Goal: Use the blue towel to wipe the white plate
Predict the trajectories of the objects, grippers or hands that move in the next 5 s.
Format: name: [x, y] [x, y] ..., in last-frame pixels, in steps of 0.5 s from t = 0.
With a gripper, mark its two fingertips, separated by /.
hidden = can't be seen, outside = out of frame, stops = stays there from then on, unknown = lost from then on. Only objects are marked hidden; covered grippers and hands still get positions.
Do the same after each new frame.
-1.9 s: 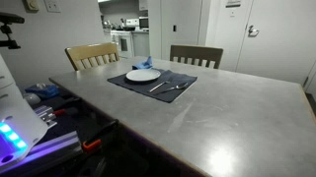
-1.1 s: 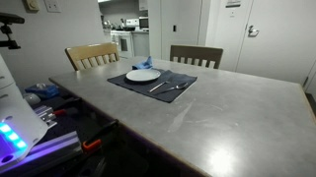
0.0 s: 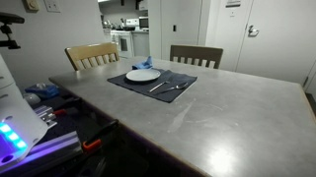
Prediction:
gripper: [138, 9]/[124, 5] [140, 25]/[129, 21] [141, 26]/[130, 22] [148, 38]/[137, 35] [150, 40]/[138, 37] [148, 49]/[136, 45] [150, 55]/[139, 53] [150, 55]/[139, 54] [147, 59]/[135, 59] [147, 64]/[136, 63] [147, 67]/[137, 66]

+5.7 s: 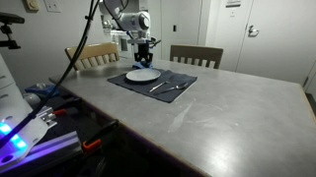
blue towel: [143, 65] [143, 65] [144, 63] [144, 59] [142, 58] [139, 60] [138, 62] [138, 66] [137, 70] stops
gripper: [147, 68]/[139, 67] [144, 67]/[143, 67] [145, 65]/[143, 65] [145, 60]/[143, 60] [142, 58]/[140, 58] [138, 58]/[137, 58] [138, 66]/[137, 66] [136, 73]/[135, 73] [137, 73]/[136, 73] [135, 73]/[134, 72] [136, 71]/[135, 71]

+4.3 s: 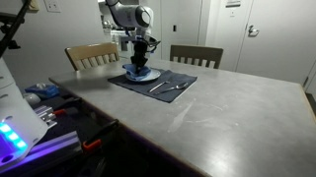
blue towel: [137, 72] [138, 71] [139, 70] [143, 71] [144, 73] [140, 73] [137, 73] [137, 72] [141, 72] [146, 72] [148, 72]
gripper: [137, 73]/[136, 73] [135, 72]/[134, 72] [139, 70]/[138, 70] [144, 73]/[143, 73] [145, 74]/[144, 74] [141, 77]/[140, 77] [135, 78]/[134, 78] [135, 76]/[134, 76] [140, 75]/[139, 74] [145, 74]/[144, 74] [148, 75]/[148, 75]

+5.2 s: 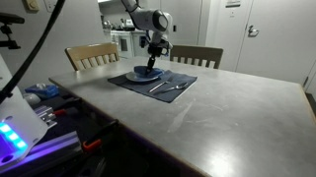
blue towel: [149, 72] [140, 75] [136, 72] [140, 71] [144, 70] [147, 68] [145, 70] [142, 71] [140, 72] [149, 71] [162, 61]
gripper: [147, 76]/[147, 76] [139, 79]/[139, 79] [134, 76]/[134, 76] [140, 72]/[139, 71] [145, 71]/[145, 70] [147, 72]/[147, 72] [141, 75]/[141, 75] [137, 77]/[137, 77] [139, 76]/[139, 76] [149, 73]/[149, 72] [162, 63]/[161, 63]

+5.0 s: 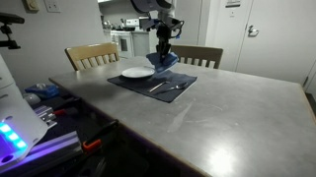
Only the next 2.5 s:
blue towel: [162, 61] [168, 58] [169, 64] [167, 71] stops
gripper: [162, 63]/[161, 63] [167, 60]/[166, 59] [169, 66]/[168, 66] [168, 73]/[167, 73] [170, 70]/[166, 70] [173, 57]/[164, 57]

